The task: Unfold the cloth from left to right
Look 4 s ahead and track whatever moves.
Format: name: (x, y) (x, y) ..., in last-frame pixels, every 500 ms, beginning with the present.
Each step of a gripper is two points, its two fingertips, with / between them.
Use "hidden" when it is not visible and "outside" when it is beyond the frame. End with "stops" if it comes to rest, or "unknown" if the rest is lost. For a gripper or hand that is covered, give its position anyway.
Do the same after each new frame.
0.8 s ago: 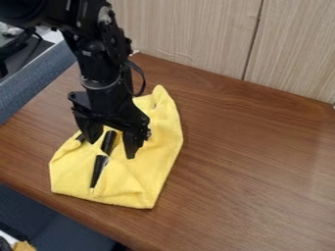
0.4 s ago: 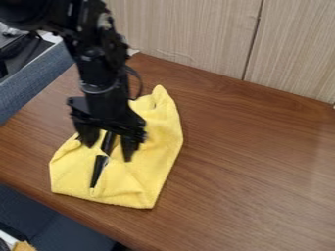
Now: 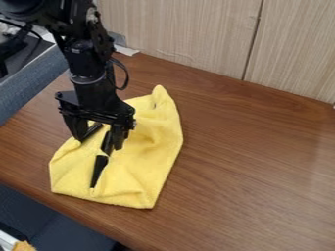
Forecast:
yellow cloth with black corners: (122, 152) (121, 152) (118, 152) (115, 151) (114, 151) (121, 147) (139, 145) (147, 148) (147, 152)
black robot gripper: (81, 141)/(117, 149) (83, 141)/(115, 149) (88, 143)/(109, 149) (94, 146)/(103, 148) (97, 140)/(103, 142) (121, 121)/(126, 122) (176, 130)/(183, 132) (217, 167)/(224, 168) (234, 197)/(247, 200)

